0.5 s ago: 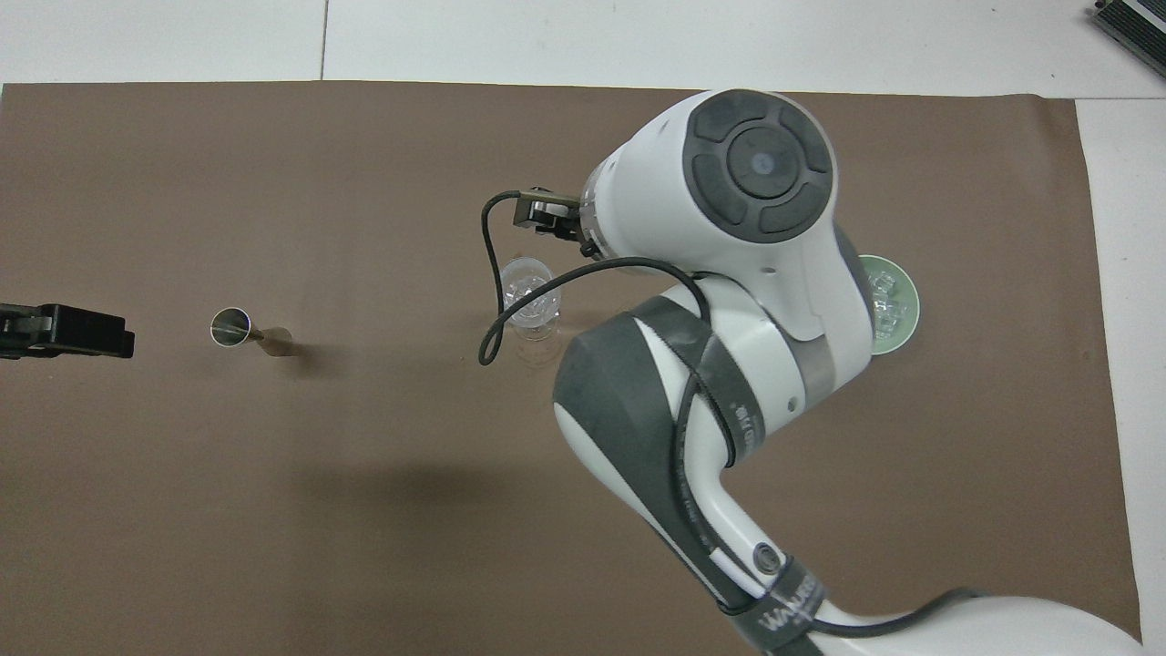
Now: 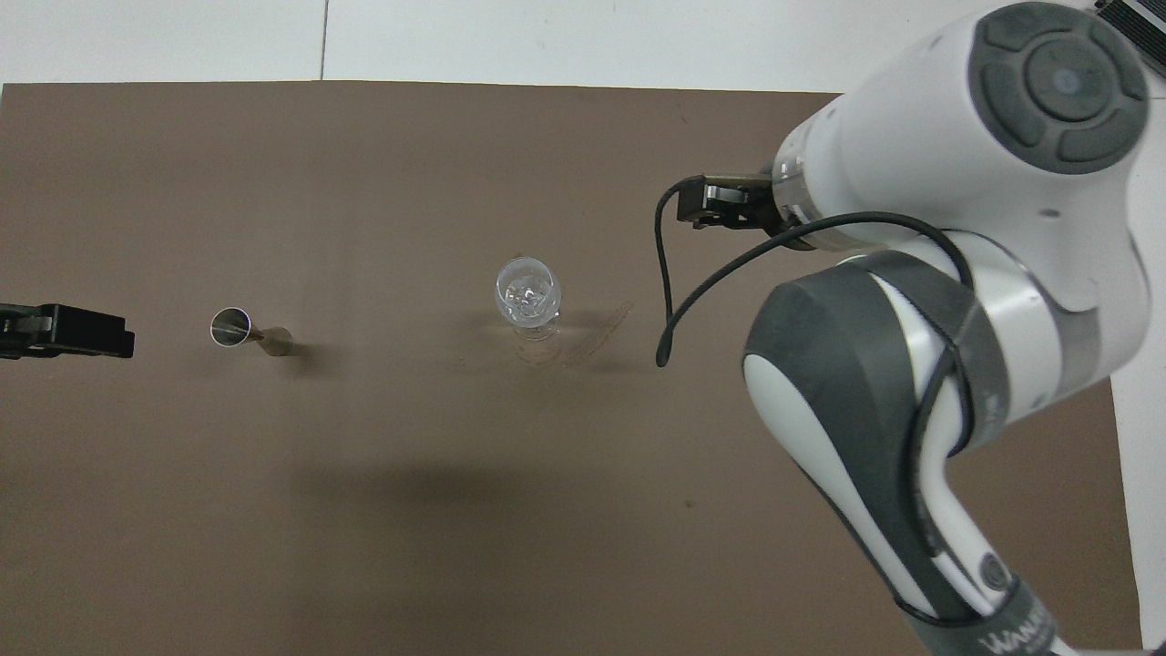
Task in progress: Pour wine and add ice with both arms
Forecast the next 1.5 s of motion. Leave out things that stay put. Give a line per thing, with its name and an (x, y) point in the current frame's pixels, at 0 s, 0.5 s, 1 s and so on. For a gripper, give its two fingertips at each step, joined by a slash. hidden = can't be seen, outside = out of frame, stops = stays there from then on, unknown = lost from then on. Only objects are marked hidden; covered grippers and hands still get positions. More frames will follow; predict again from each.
robot's right gripper: (794, 227)/(703, 216) (952, 262)/(852, 261) (1043, 292)/(942, 293) (1069, 312)/(969, 310)

